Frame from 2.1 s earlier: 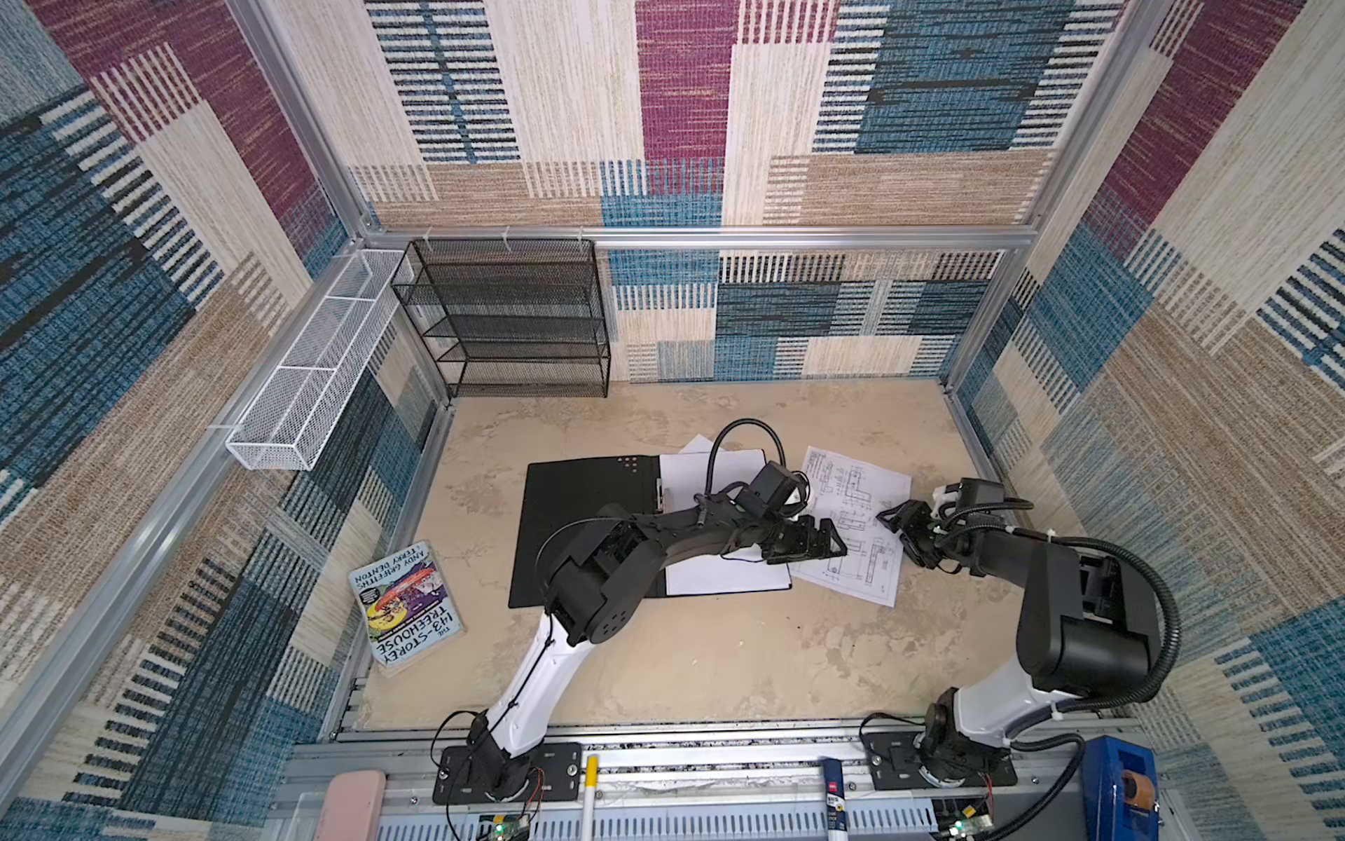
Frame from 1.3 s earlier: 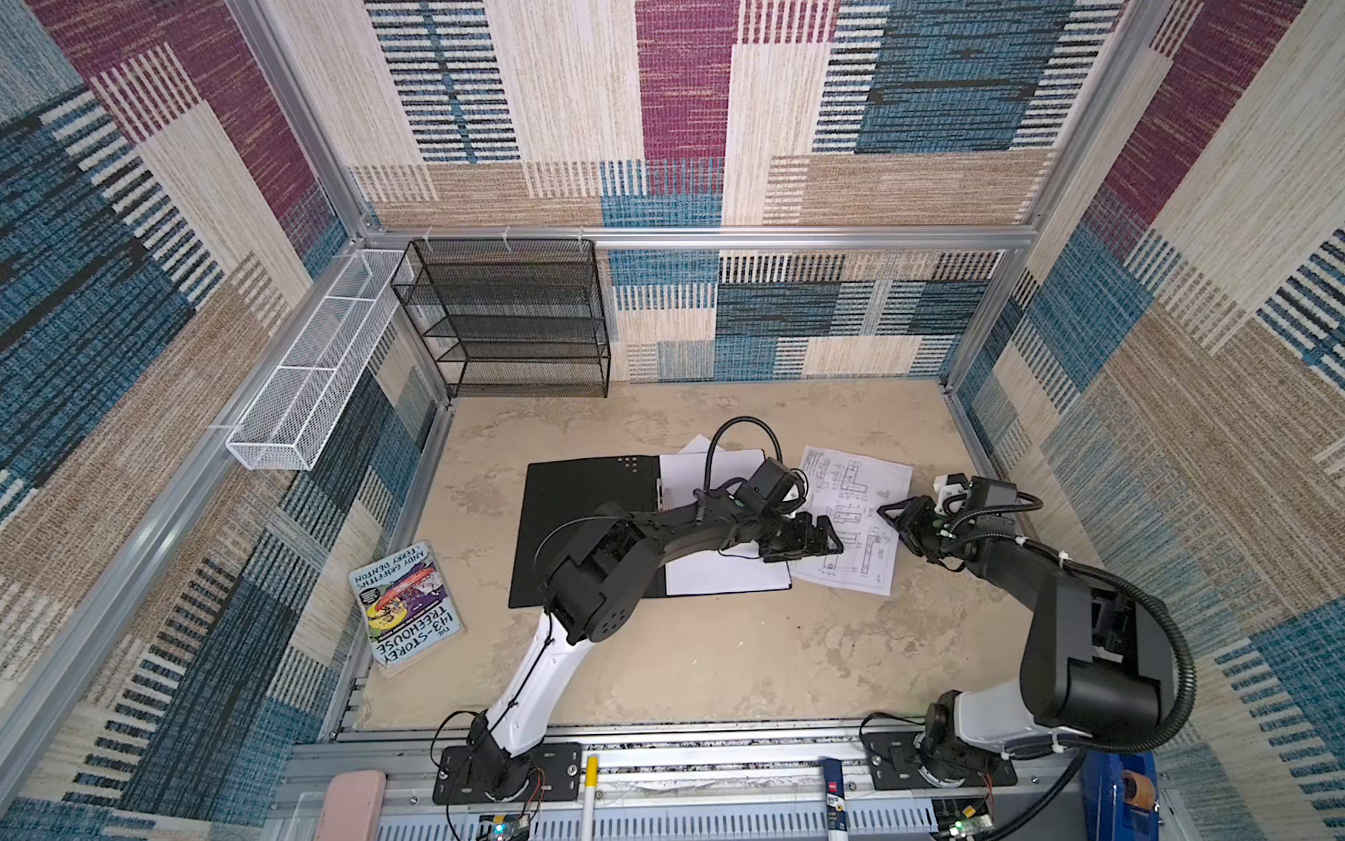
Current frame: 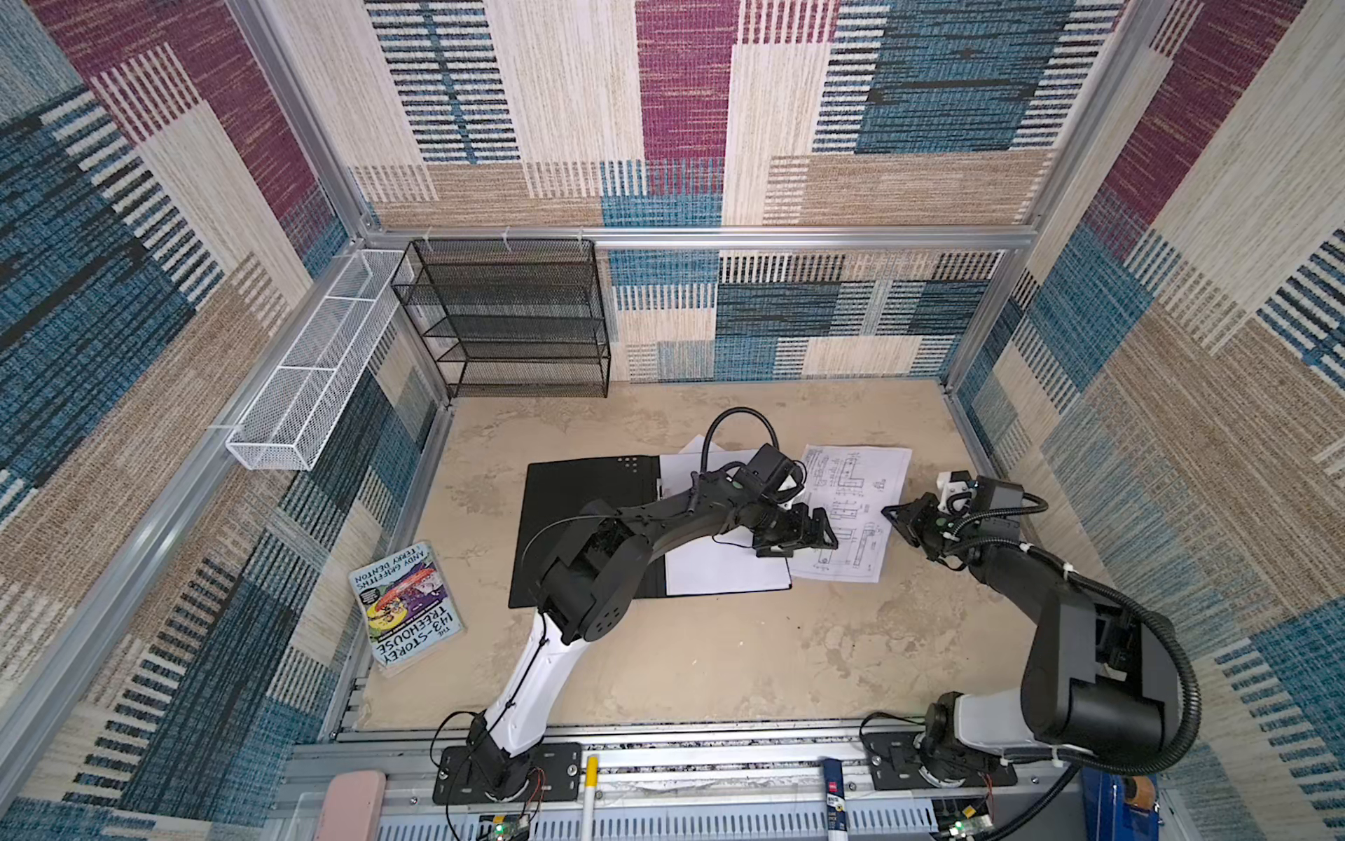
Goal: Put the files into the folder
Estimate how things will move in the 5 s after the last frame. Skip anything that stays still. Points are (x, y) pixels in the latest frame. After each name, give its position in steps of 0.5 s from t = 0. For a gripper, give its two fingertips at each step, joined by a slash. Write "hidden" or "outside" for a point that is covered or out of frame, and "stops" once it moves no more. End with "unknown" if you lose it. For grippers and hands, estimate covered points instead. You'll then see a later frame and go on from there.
white sheet with technical drawings: (849, 513) (872, 496) (793, 440) (748, 490) (731, 509) (721, 516) stops
left gripper: (838, 545)/(826, 511) (847, 509)/(826, 482) (658, 557)/(652, 519) (627, 586)/(627, 548) (635, 586)/(635, 549) (645, 582)/(645, 547) (644, 582)/(644, 546) (643, 580)/(643, 545) (642, 579)/(642, 543) (647, 570)/(644, 535) (642, 557)/(633, 529)
right gripper: (881, 511)/(891, 521) (904, 469)/(910, 477) (790, 433)/(797, 439) (774, 470)/(781, 476) (767, 489)/(773, 495) (762, 499)/(768, 505) (757, 502)/(764, 507) (754, 504)/(761, 509) (753, 495)/(763, 505) (760, 474)/(774, 487) (770, 473)/(783, 483)

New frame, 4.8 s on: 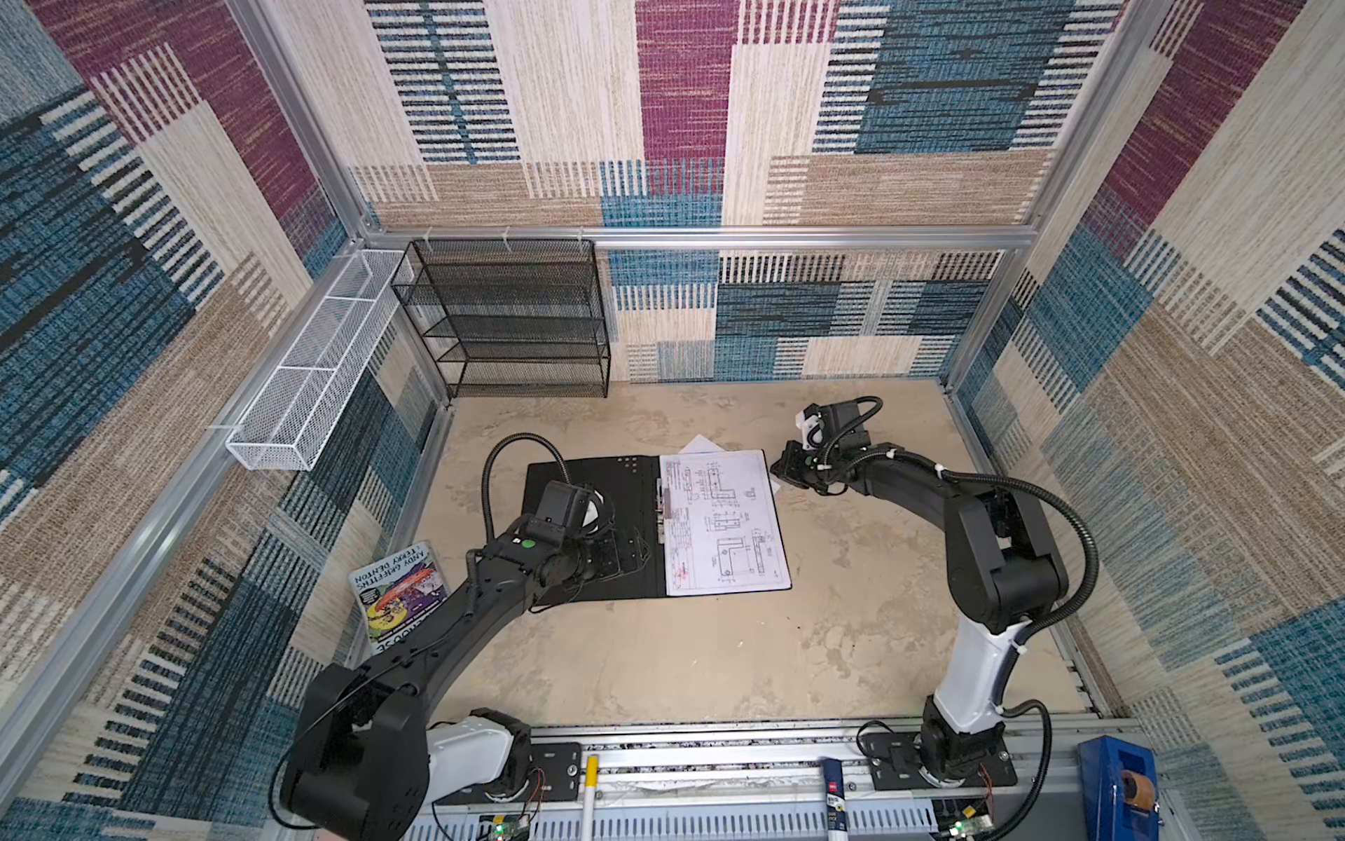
white sheet with printed text: (696, 513) (696, 513) (696, 513) (720, 507) (729, 505) (729, 505) (724, 503) (757, 496) (808, 501) (829, 505) (827, 506)
left gripper: (645, 563)/(639, 532) (637, 547)/(624, 524) (614, 545)/(601, 521) (602, 542)/(588, 518) (596, 540)/(581, 517) (595, 538)/(580, 515) (598, 533)/(580, 510) (601, 530)/(582, 507) (604, 531)/(586, 510) (626, 541)/(611, 519) (660, 555)/(648, 532)
right gripper: (769, 469)/(782, 479) (771, 479)/(784, 488) (771, 481)/(784, 488) (812, 480)/(824, 489) (812, 476)/(826, 487) (785, 470)/(801, 482) (766, 465)/(785, 478) (803, 460)/(820, 474) (857, 468)/(878, 484) (857, 480)/(886, 500) (822, 491)/(860, 517)

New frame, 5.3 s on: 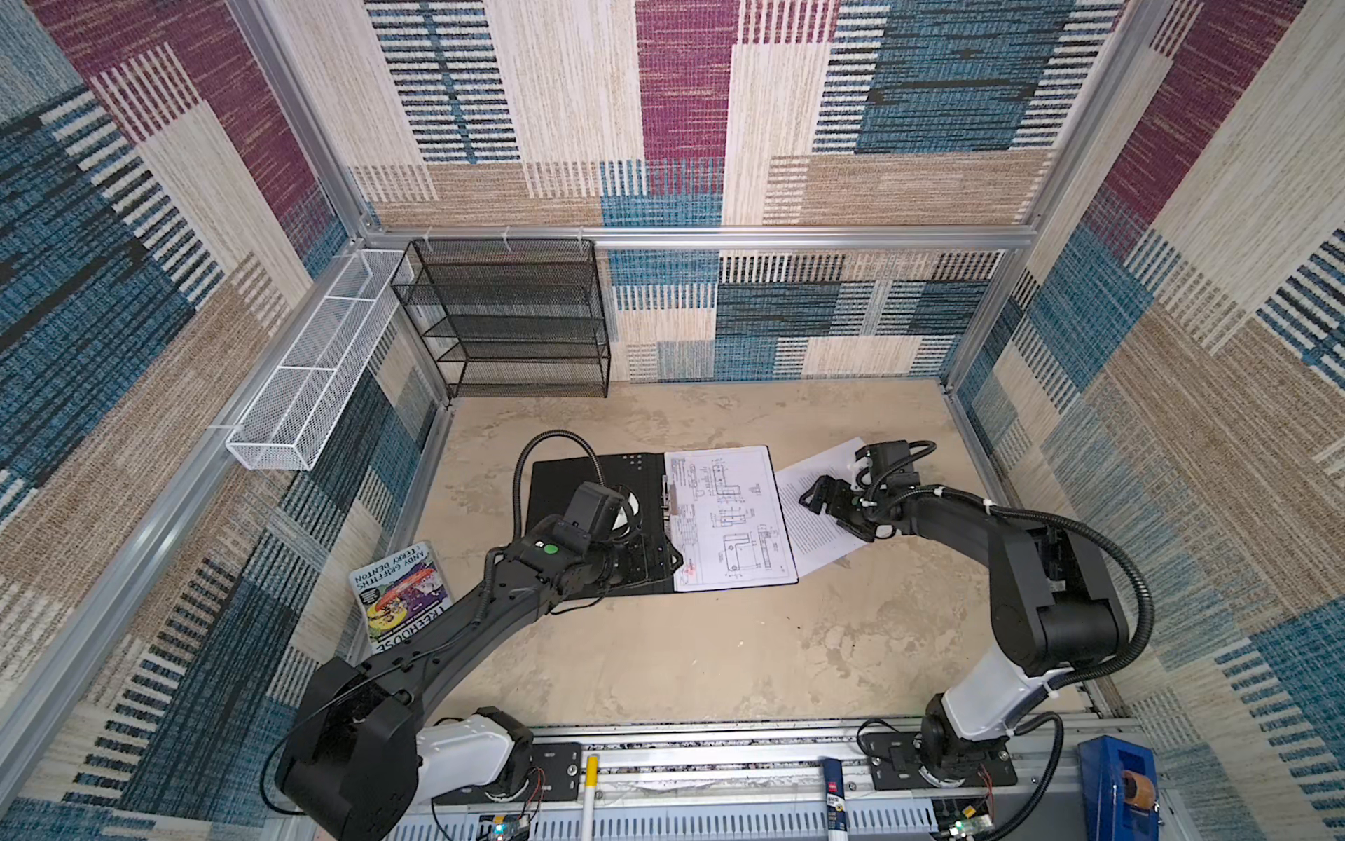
white sheet with printed text: (826, 507) (856, 517) (881, 526) (881, 526) (881, 526) (878, 544) (876, 557) (876, 557) (870, 549) (862, 538) (863, 540)
left gripper: (681, 563)/(670, 540) (694, 565)/(683, 540) (712, 566)/(702, 540) (752, 566)/(743, 539) (793, 566)/(784, 538) (821, 573)/(814, 547) (841, 581)/(835, 554) (851, 587)/(845, 555) stops
right gripper: (801, 498)/(845, 528) (838, 501)/(882, 537) (865, 502)/(908, 542) (848, 497)/(886, 529) (831, 493)/(864, 516) (860, 486)/(899, 521) (890, 493)/(933, 539) (904, 518)/(941, 565) (893, 512)/(929, 559) (876, 516)/(910, 560) (882, 526)/(917, 572)

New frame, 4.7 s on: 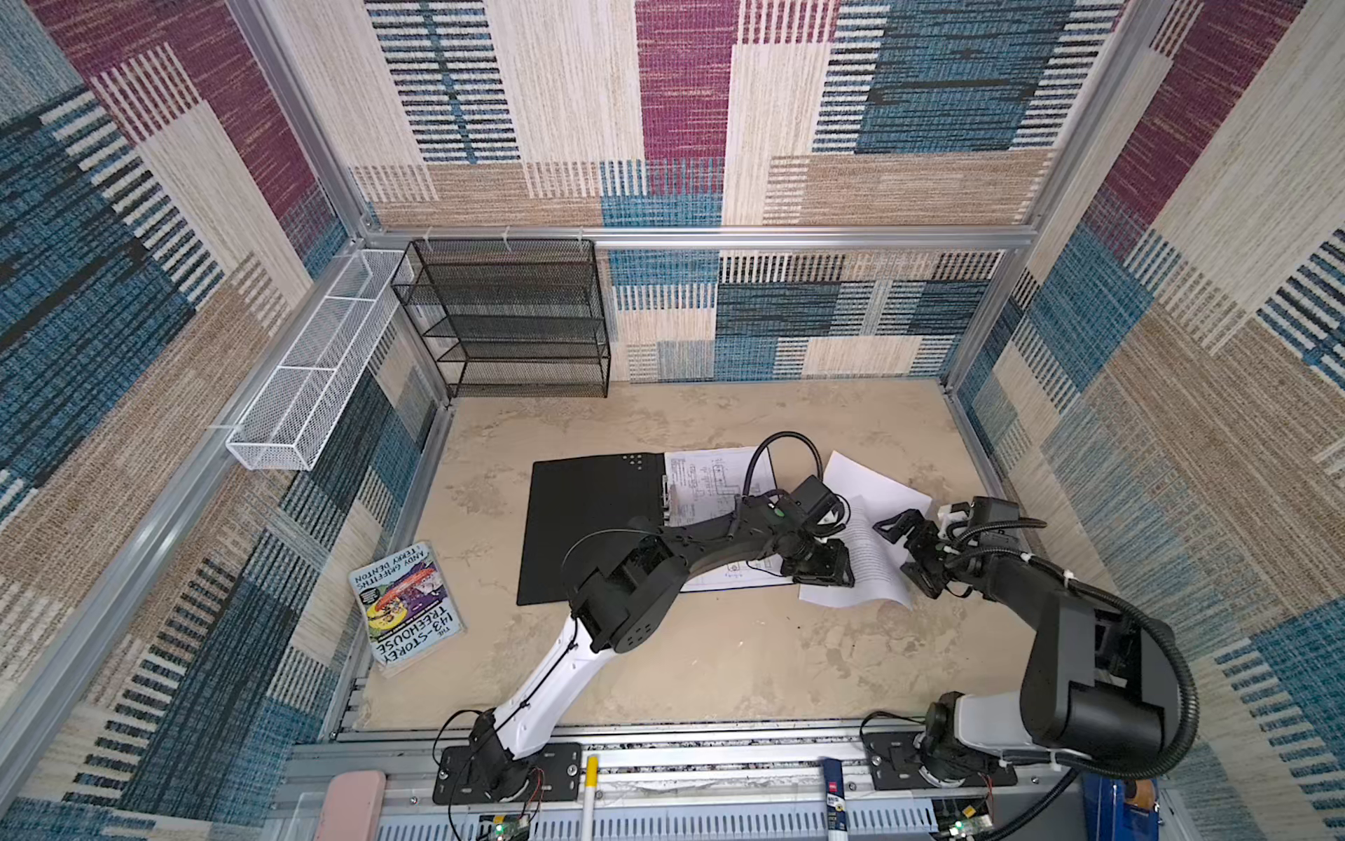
white sheet with printed text: (862, 536) (864, 542) (862, 540) (847, 533) (838, 529) stops
right gripper: (872, 526)/(906, 570) (889, 526)/(925, 574) (895, 545)/(931, 589) (876, 518)/(905, 560) (869, 504)/(898, 545) (870, 501)/(903, 539) (863, 517)/(893, 554) (855, 515)/(886, 556) (845, 501)/(883, 545) (843, 486)/(887, 521) (843, 494)/(885, 521)

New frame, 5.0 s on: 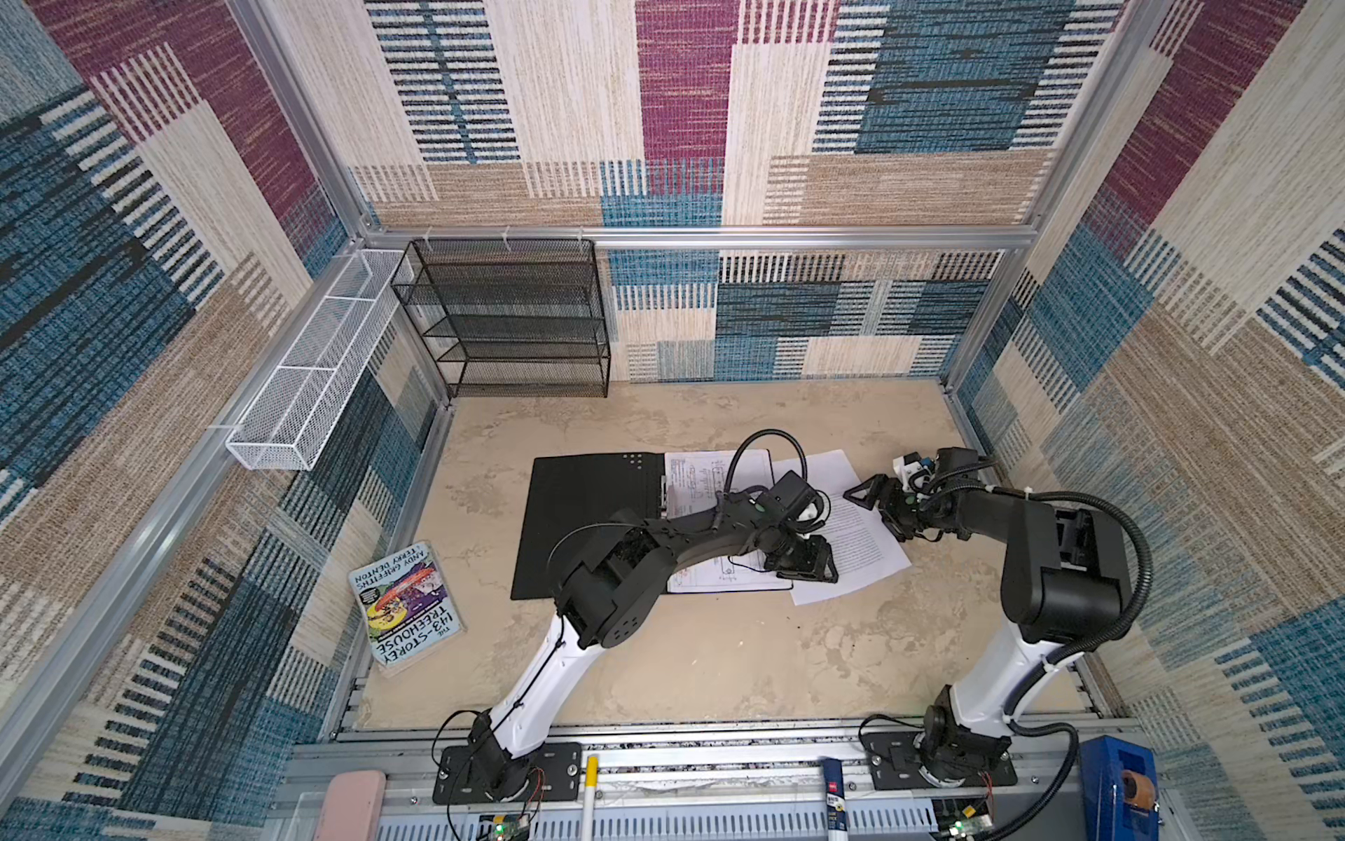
white sheet with printed text: (834, 526) (833, 526) (832, 526) (832, 524) (844, 514) (860, 460) (736, 435) (723, 496) (723, 514) stops
left gripper: (838, 580)/(828, 547) (836, 579)/(827, 547) (834, 578)/(826, 547) (834, 578)/(826, 547) (856, 574)/(846, 537) (820, 533)/(800, 499) (647, 553)/(648, 518) (639, 555)/(633, 521) (639, 555)/(629, 527) stops
right gripper: (843, 494)/(885, 521) (847, 493)/(884, 518) (851, 492)/(883, 515) (857, 498)/(877, 511) (877, 488)/(888, 497) (853, 441)/(860, 449) (741, 412)/(750, 420) (757, 471)/(765, 479) (755, 487)/(761, 495) (753, 496)/(761, 504) (759, 484)/(768, 496)

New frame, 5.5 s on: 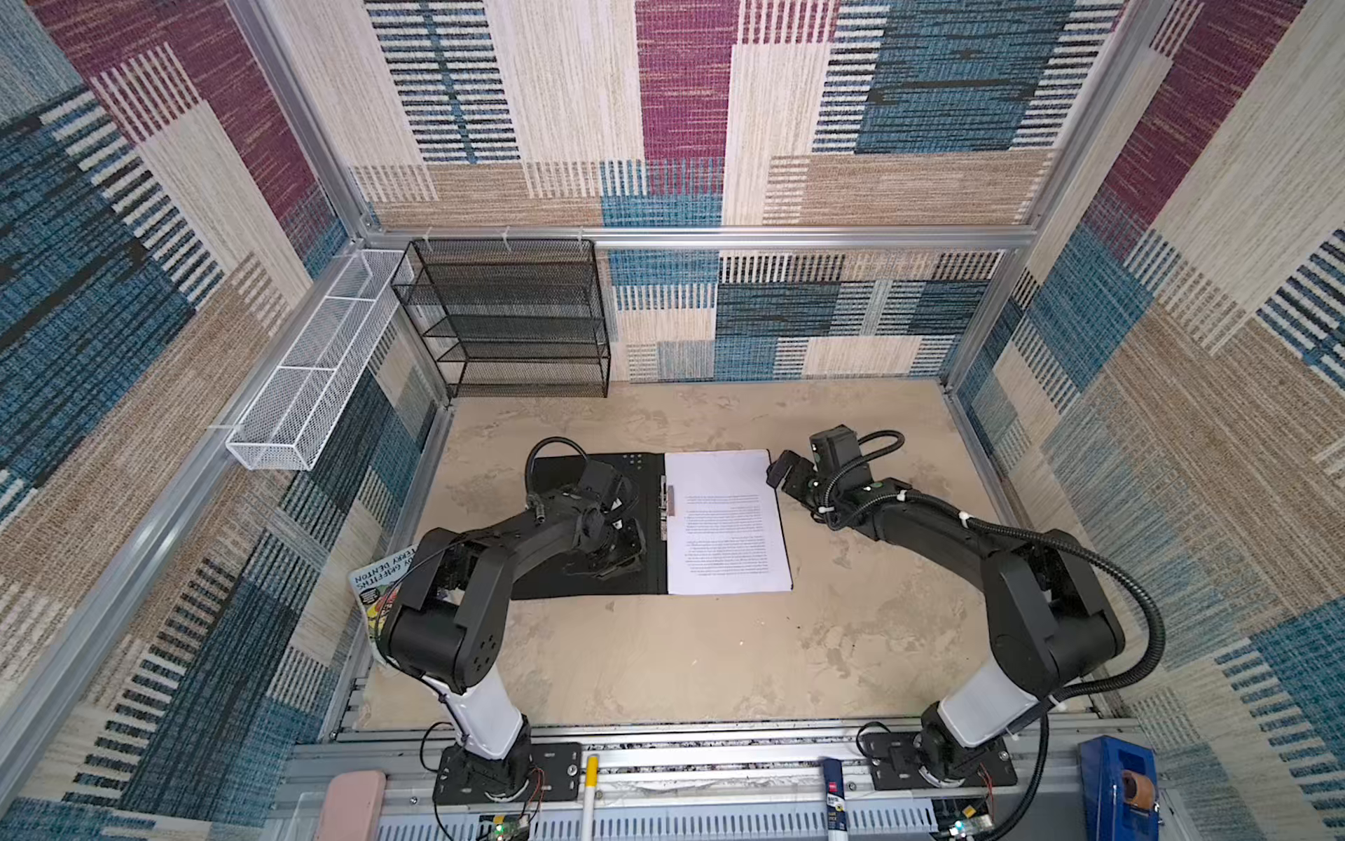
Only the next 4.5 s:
white sheet with printed text: (725, 519) (746, 514) (749, 521) (748, 528) (749, 528) (752, 537) (753, 567) stops
open black folder: (654, 521) (675, 525) (676, 529) (675, 532) (675, 532) (677, 533) (677, 548) stops
left gripper: (641, 568)/(641, 540) (676, 571)/(674, 542) (654, 563)/(653, 536) (635, 559)/(635, 534) (637, 559)/(635, 536) (639, 558)/(635, 537) (639, 563)/(635, 543) (638, 563)/(634, 545) (633, 563)/(624, 545) (633, 563)/(622, 545)
right gripper: (767, 471)/(776, 486) (708, 441)/(726, 458) (676, 447)/(695, 460) (665, 462)/(680, 474) (660, 479)/(679, 489) (664, 489)/(684, 499) (670, 507)/(694, 518) (673, 501)/(699, 513) (732, 504)/(760, 521) (790, 511)/(817, 528)

